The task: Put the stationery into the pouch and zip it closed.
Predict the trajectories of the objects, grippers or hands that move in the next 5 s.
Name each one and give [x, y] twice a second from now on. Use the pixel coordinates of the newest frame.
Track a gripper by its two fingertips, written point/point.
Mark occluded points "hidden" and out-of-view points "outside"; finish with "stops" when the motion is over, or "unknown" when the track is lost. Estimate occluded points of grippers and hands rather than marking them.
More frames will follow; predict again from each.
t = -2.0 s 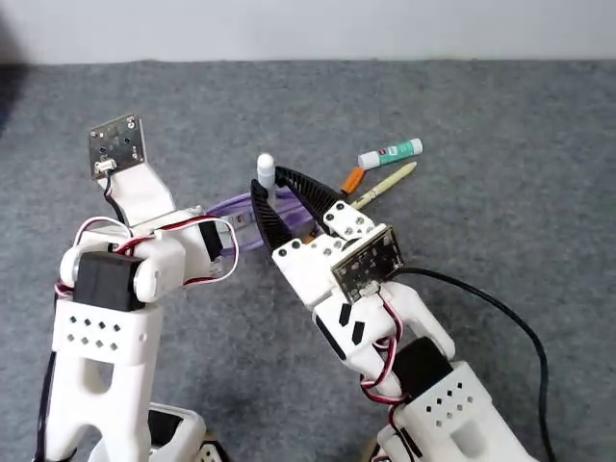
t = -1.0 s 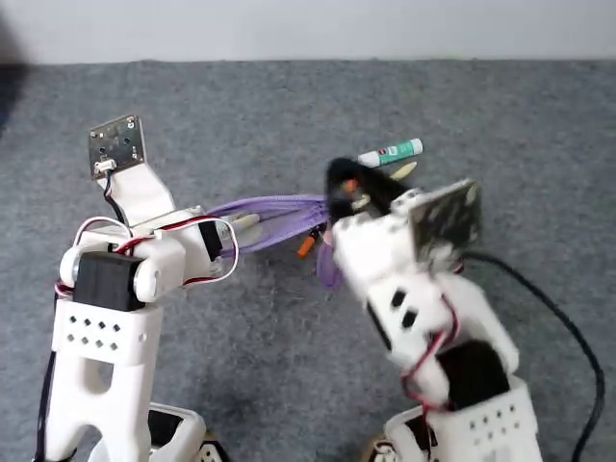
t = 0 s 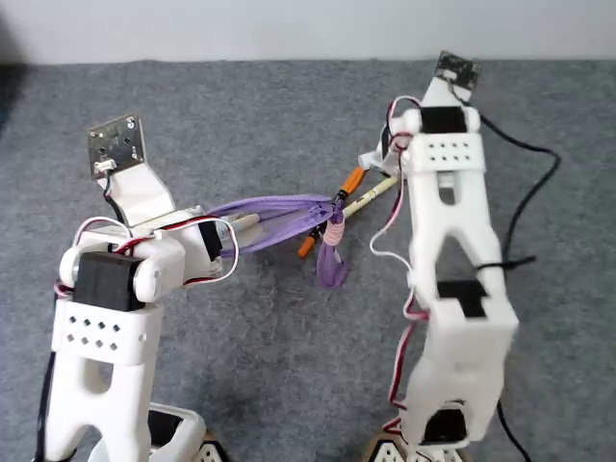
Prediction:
pale yellow pen: [378, 190] [378, 191] [377, 205] [382, 204] [375, 199] [338, 187] [297, 163] [277, 158] [274, 198] [266, 221] [250, 228]
right gripper: [389, 179]/[412, 168] [381, 176]/[405, 183] [384, 183]/[395, 188] [384, 180]/[395, 183] [372, 171]/[386, 173] [328, 173]/[348, 169] [285, 162]/[307, 154] [264, 159]/[285, 148] [266, 194]/[286, 178] [282, 201]/[314, 172] [316, 169]/[333, 154]

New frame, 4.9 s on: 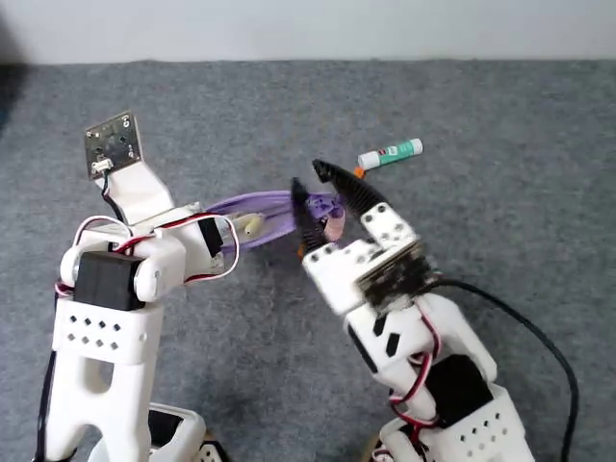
orange and black marker: [331, 212] [331, 212] [331, 212] [333, 210] [342, 204] [352, 198] [357, 192] [349, 191] [311, 202] [313, 223] [321, 248]
right gripper: [295, 178]/[315, 161] [375, 146]/[384, 139] [354, 164]/[377, 157] [346, 171]/[371, 178] [350, 169]/[371, 174] [354, 167]/[371, 171] [354, 162]/[370, 164] [341, 146]/[361, 145] [295, 155]/[321, 153] [296, 177]/[325, 170] [305, 206]/[334, 198]

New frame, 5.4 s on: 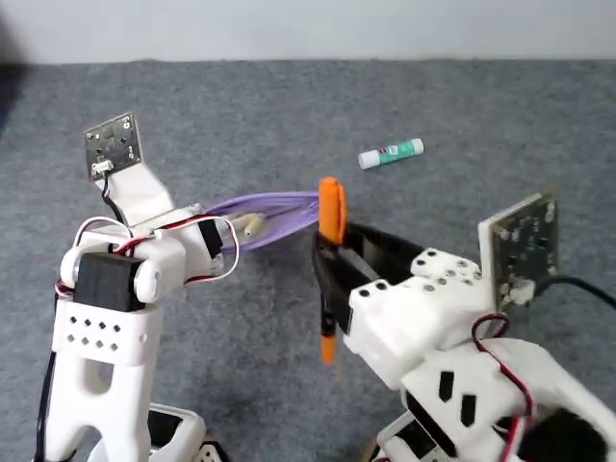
orange and black marker: [330, 269] [290, 163] [271, 156] [264, 195] [257, 227] stops
green and white glue stick: [391, 154] [391, 154] [391, 154] [391, 154] [391, 154] [391, 154] [391, 154] [391, 154] [392, 158] [398, 172] [402, 181]
right gripper: [317, 234]/[344, 225] [276, 138]/[308, 127] [254, 138]/[280, 126] [252, 181]/[278, 160] [254, 214]/[286, 178] [324, 169]/[332, 164] [370, 147]/[386, 144] [393, 134]/[414, 137] [389, 145]/[409, 159] [401, 152]/[422, 164] [404, 158]/[425, 169]

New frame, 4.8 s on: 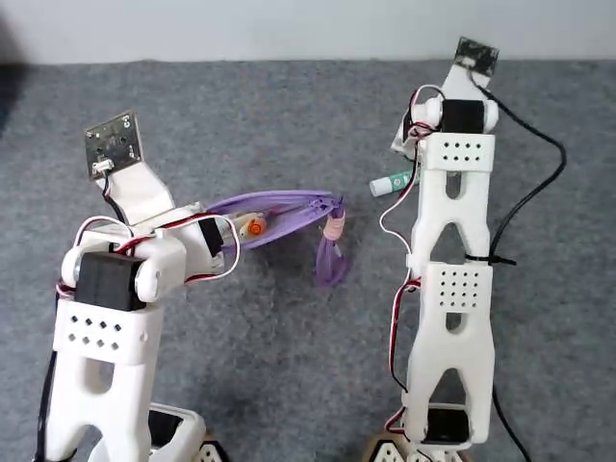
green and white glue stick: [402, 181] [402, 181] [404, 183] [407, 188] [408, 193] [410, 214] [408, 217] [405, 221] [397, 226] [397, 225] [412, 226]
right gripper: [410, 153]/[431, 162] [395, 167]/[416, 181] [401, 176]/[420, 185] [416, 181]/[432, 184] [397, 161]/[421, 165] [405, 188]/[429, 192] [402, 168]/[427, 167] [386, 202]/[413, 191] [375, 224]/[400, 208] [381, 222]/[402, 209] [394, 217]/[418, 206]

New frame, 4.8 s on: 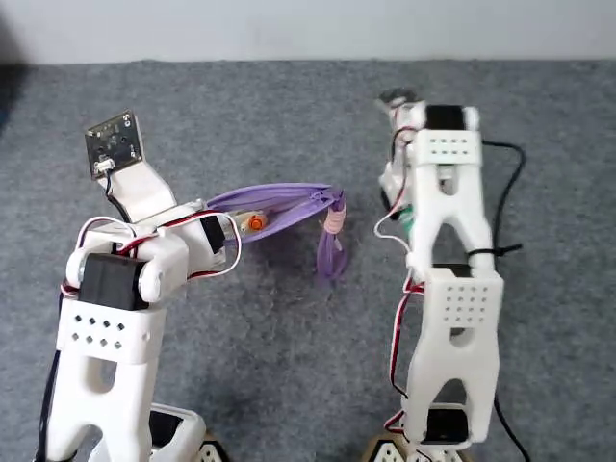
orange and black marker: [256, 223] [256, 223] [258, 223] [265, 219] [267, 215] [267, 215] [269, 222] [269, 221] [269, 220] hidden hidden
green and white glue stick: [408, 219] [418, 235] [417, 240] [388, 223] [325, 166] [287, 182] [295, 198] [308, 199] [308, 205] [284, 208] [278, 209]
purple mesh zipper pouch: [269, 214] [269, 214] [273, 213] [282, 207] [284, 200] [283, 201] stops
left gripper: [211, 231]/[209, 223] [211, 231]/[209, 223] [214, 230]/[212, 223] [226, 222]/[224, 215] [229, 215]/[227, 207] stops
right gripper: [392, 215]/[414, 203] [396, 222]/[423, 209] [392, 225]/[424, 215] [364, 218]/[403, 211] [301, 155]/[342, 143] [266, 179]/[299, 163] [277, 193]/[308, 180] [293, 193]/[336, 167] [311, 191]/[346, 170] [329, 187]/[342, 180] [317, 199]/[325, 194]

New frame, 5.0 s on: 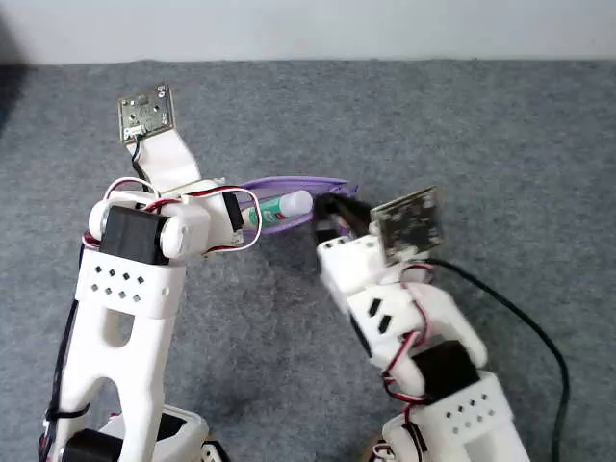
green and white glue stick: [278, 209] [272, 214] [265, 223] [283, 216] [295, 212] stops
purple mesh zipper pouch: [286, 205] [288, 211] [295, 219] stops
left gripper: [231, 217]/[229, 209] [233, 220]/[231, 213] [245, 226]/[244, 218] stops
right gripper: [317, 199]/[325, 194] [301, 193]/[310, 189] [298, 205]/[307, 201] [335, 233]/[347, 226] [345, 245]/[375, 236] [344, 232]/[374, 224] [335, 230]/[369, 218] [336, 230]/[368, 218] [341, 230]/[372, 220] [343, 233]/[373, 223] [346, 230]/[376, 222]

